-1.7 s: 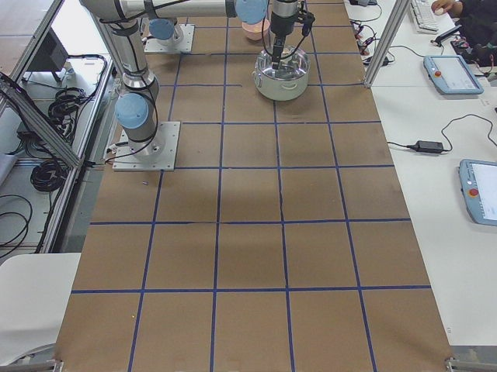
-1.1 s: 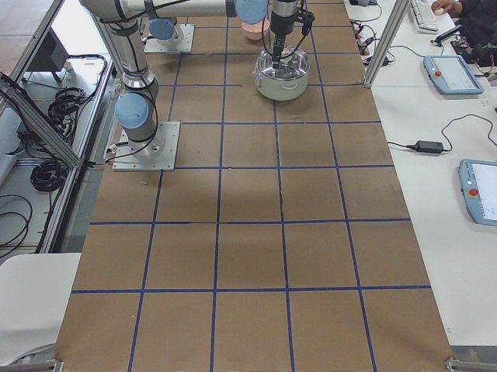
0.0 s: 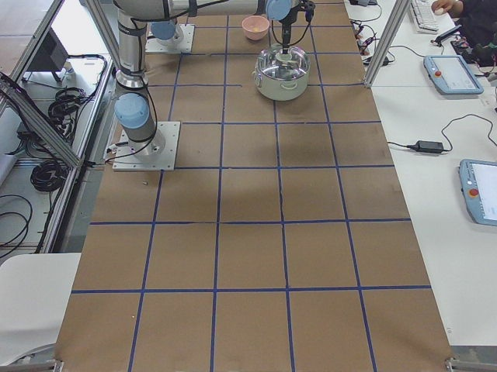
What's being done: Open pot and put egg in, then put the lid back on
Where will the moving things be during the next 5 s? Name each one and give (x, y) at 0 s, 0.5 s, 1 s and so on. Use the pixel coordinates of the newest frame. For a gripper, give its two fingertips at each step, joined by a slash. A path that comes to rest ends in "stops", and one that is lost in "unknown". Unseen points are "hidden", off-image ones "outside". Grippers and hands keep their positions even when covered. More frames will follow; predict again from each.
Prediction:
glass pot lid: (283, 61) (283, 61) (283, 61) (283, 61) (283, 61) (283, 61) (283, 60) (280, 53) (276, 49) (276, 58) (275, 67)
robot's left gripper: outside outside (258, 3)/(255, 11) (258, 11)/(255, 19) (257, 15)/(254, 23) (256, 19)/(253, 27) (255, 22)/(252, 31) (256, 24)/(253, 32) (257, 25)/(254, 34) stops
robot's right gripper: (285, 41)/(285, 54) (282, 41)/(283, 54) (282, 47)/(282, 59) (283, 48)/(284, 60) (285, 48)/(285, 61) (284, 51)/(285, 60) (285, 50)/(285, 57) (283, 36)/(283, 43) (278, 42)/(278, 50) (280, 54)/(280, 63) (278, 55)/(278, 63)

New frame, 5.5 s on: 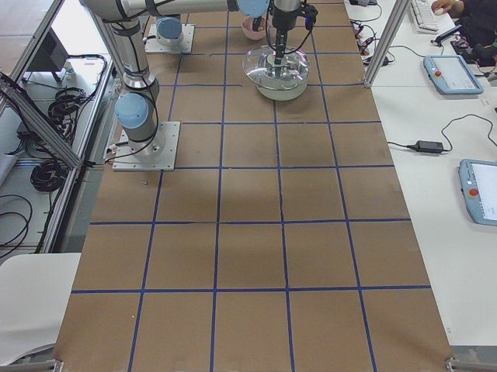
robot's left gripper: (257, 31)/(255, 36) (257, 31)/(255, 36) (257, 31)/(256, 36) (260, 29)/(258, 33) (261, 27)/(260, 31) (260, 24)/(258, 29) (262, 15)/(261, 20) (273, 10)/(272, 15) (280, 24)/(279, 29) (282, 41)/(281, 46) (280, 48)/(279, 53)

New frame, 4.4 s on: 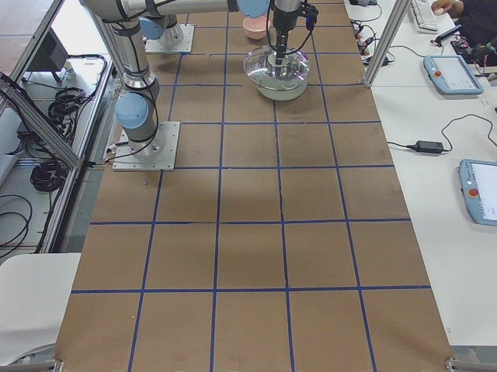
glass pot lid: (276, 67) (276, 67) (276, 67) (276, 67) (277, 64) (280, 56) (285, 49) (285, 55) (283, 57) stops
robot's left gripper: (282, 39)/(281, 44) (281, 47)/(280, 52) (279, 49)/(278, 55) (281, 37)/(279, 47) (277, 8)/(278, 18) outside outside outside outside outside outside
robot's right gripper: (279, 56)/(279, 64) (279, 55)/(279, 64) (279, 56)/(279, 64) (279, 56)/(279, 64) (279, 55)/(279, 63) (281, 44)/(282, 52) (286, 39)/(286, 46) (287, 45)/(287, 52) (284, 47)/(284, 53) stops

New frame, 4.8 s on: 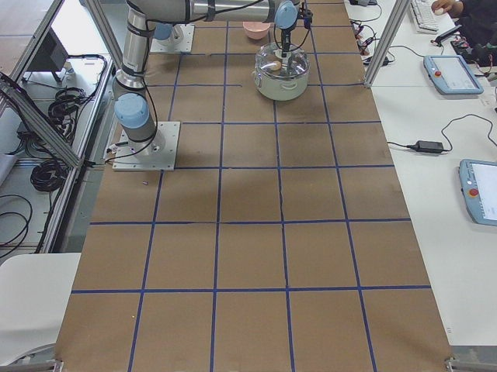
robot's right gripper: (284, 50)/(284, 57) (283, 51)/(283, 58) (283, 51)/(283, 58) (283, 51)/(284, 58) (284, 51)/(285, 58) (283, 52)/(284, 59) (282, 41)/(284, 54) (273, 33)/(273, 46) (265, 38)/(265, 53) stops

